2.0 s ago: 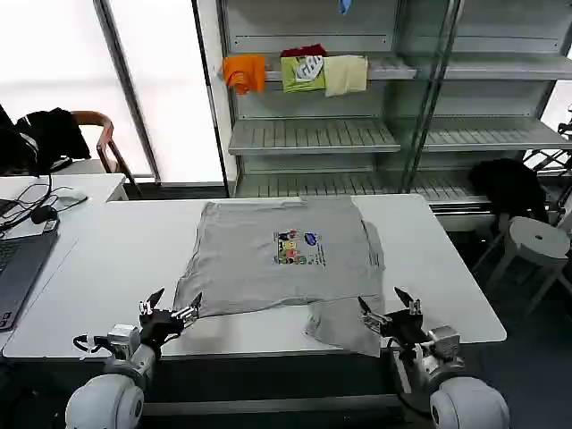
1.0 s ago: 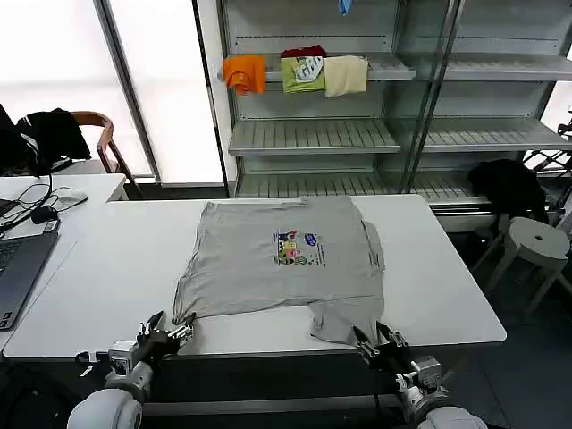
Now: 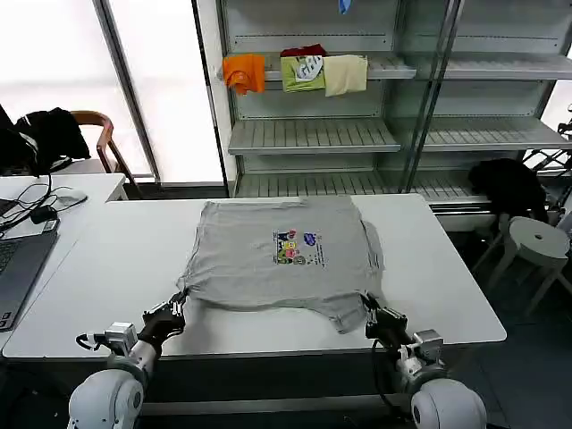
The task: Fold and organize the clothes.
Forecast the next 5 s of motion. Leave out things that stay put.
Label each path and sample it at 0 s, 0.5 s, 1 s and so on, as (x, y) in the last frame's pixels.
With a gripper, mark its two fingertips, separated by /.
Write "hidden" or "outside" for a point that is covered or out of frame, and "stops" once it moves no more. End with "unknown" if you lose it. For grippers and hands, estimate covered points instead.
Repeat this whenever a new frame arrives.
grey printed shirt: (286, 257) (286, 245) (285, 238) (285, 236) (285, 236) (284, 236) (284, 236) (284, 237) (283, 238) stops
robot's left gripper: (185, 289)/(185, 289) (193, 255)/(193, 255) (195, 240)/(195, 240) (178, 240)/(205, 238) (181, 234)/(207, 233) (179, 241)/(206, 241) (182, 257)/(209, 259) (198, 263)/(198, 263) (198, 267)/(198, 267) (193, 271)/(193, 271) (194, 273)/(194, 273)
robot's right gripper: (363, 281)/(363, 281) (355, 244)/(355, 244) (347, 229)/(347, 229) (330, 224)/(355, 220) (339, 209)/(365, 206) (357, 220)/(383, 218) (365, 251)/(391, 249) (371, 257)/(371, 257) (370, 263)/(370, 263) (365, 269)/(392, 266) (364, 261)/(382, 259)

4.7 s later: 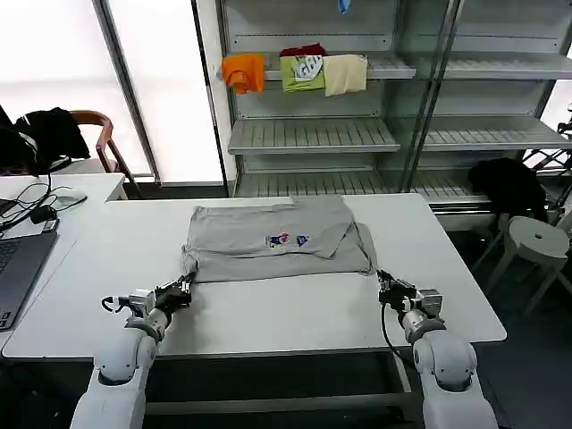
grey printed shirt: (282, 240) (281, 241) (282, 243) (285, 251) (283, 266) (280, 278) (276, 287) stops
robot's left gripper: (192, 272)/(192, 272) (194, 273)/(194, 273) (194, 273)/(194, 273) (190, 279)/(190, 279) (177, 298)/(177, 298) (152, 316)/(184, 318) (127, 309)/(162, 308) (150, 264)/(182, 265) (179, 231)/(206, 233) (184, 231)/(209, 233) (183, 235)/(203, 236)
robot's right gripper: (365, 266)/(393, 263) (370, 261)/(370, 261) (369, 266)/(369, 266) (377, 275)/(377, 275) (383, 297)/(383, 297) (363, 320)/(394, 311) (372, 299)/(404, 291) (344, 250)/(373, 243) (333, 217)/(358, 214) (333, 222)/(356, 219) (331, 224)/(346, 221)

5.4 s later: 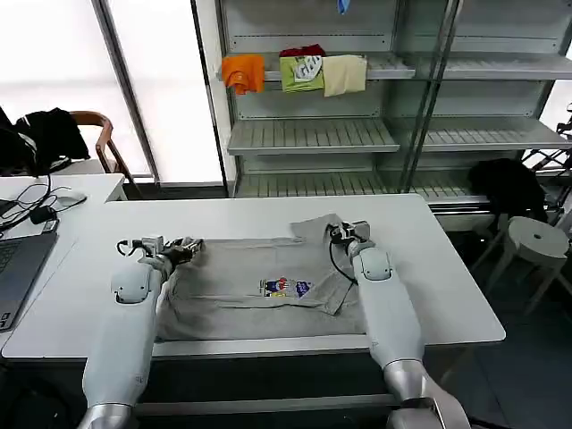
grey printed shirt: (276, 287) (275, 288) (273, 286) (271, 290) (272, 297) (273, 303) (273, 305) (273, 305) (274, 305) (277, 304) (259, 301)
robot's left gripper: (192, 240)/(192, 240) (197, 243)/(197, 243) (195, 235)/(195, 235) (189, 238)/(189, 238) (183, 256)/(183, 256) (180, 273)/(180, 273) (165, 275)/(190, 280) (161, 274)/(188, 276) (156, 292)/(175, 291) (170, 300)/(171, 300) (175, 295)/(175, 295)
robot's right gripper: (335, 227)/(335, 227) (332, 227)/(332, 227) (321, 215)/(321, 215) (332, 226)/(332, 226) (353, 252)/(353, 252) (358, 269)/(358, 269) (343, 283)/(371, 274) (357, 277)/(386, 269) (388, 246)/(420, 244) (403, 239)/(435, 240) (413, 239)/(446, 241)

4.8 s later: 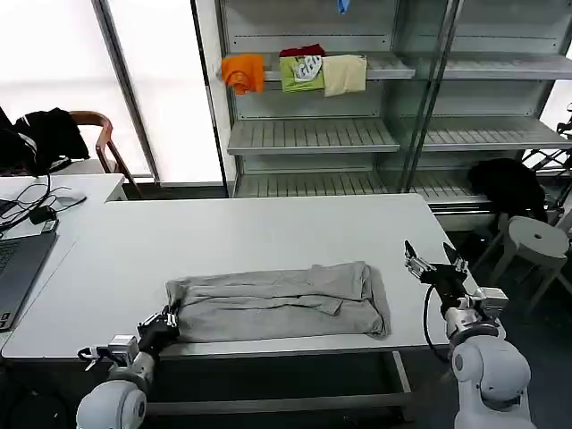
grey printed shirt: (279, 304) (229, 296) (171, 286) (190, 292) (202, 294) (207, 295) stops
robot's left gripper: (176, 300)/(176, 300) (146, 274)/(146, 274) (64, 239)/(65, 239) (136, 237)/(136, 237) (215, 257)/(216, 258) (229, 268)/(257, 280) (243, 277)/(271, 290) (253, 286)/(280, 296) (259, 290)/(286, 298) (186, 251)/(215, 256) (143, 261)/(172, 264)
robot's right gripper: (410, 238)/(442, 239) (416, 239)/(448, 242) (407, 245)/(439, 247) (408, 252)/(439, 254) (405, 256)/(437, 256) (403, 257)/(435, 256) (401, 260)/(433, 259) (400, 263)/(431, 262) (403, 265)/(434, 265) (397, 260)/(428, 258) (364, 259)/(394, 256)

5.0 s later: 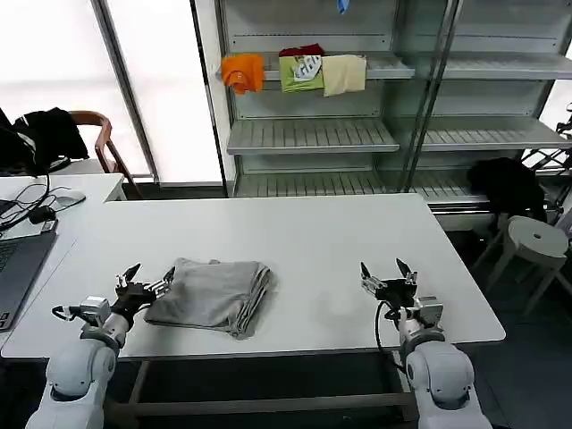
grey printed shirt: (210, 296) (210, 296) (204, 293) (198, 291) (112, 267) (78, 256) (135, 263) (203, 272) (237, 273) (251, 273) (251, 273)
robot's left gripper: (143, 261)/(172, 264) (153, 277)/(171, 278) (168, 287)/(168, 287) (169, 281)/(169, 281) (77, 245)/(77, 245) (48, 211)/(48, 212) (162, 256)/(163, 256) (247, 255)/(248, 255) (278, 249)/(307, 259) (247, 237)/(277, 245) (202, 246)/(233, 251)
robot's right gripper: (364, 259)/(394, 256) (360, 260)/(390, 256) (355, 260)/(385, 256) (357, 260)/(387, 256) (353, 257)/(382, 253) (359, 264)/(388, 260) (370, 269)/(399, 267) (374, 268)/(404, 266) (363, 266)/(393, 264) (311, 260)/(338, 260) (280, 264)/(305, 266)

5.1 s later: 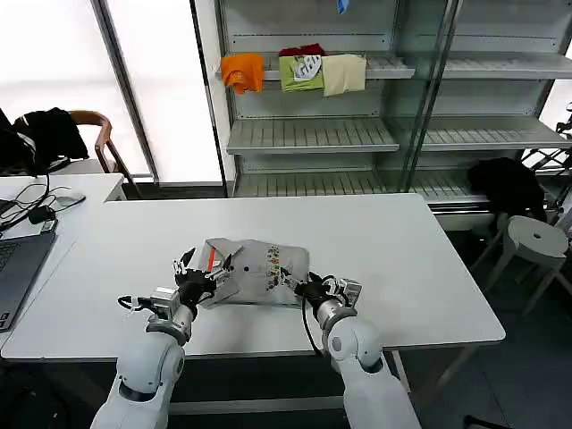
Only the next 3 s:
grey printed shirt: (251, 273) (252, 273) (252, 273) (281, 267) (298, 270) stops
robot's left gripper: (199, 247)/(230, 252) (188, 250)/(219, 254) (179, 254)/(211, 256) (174, 256)/(205, 258) (171, 258)/(202, 259) (164, 253)/(196, 253) (167, 252)/(199, 252)
robot's right gripper: (281, 265)/(306, 268) (293, 269)/(293, 269) (298, 265)/(298, 265) (319, 252)/(319, 252) (339, 249)/(365, 252) (378, 254)/(409, 250) (416, 257)/(450, 251)

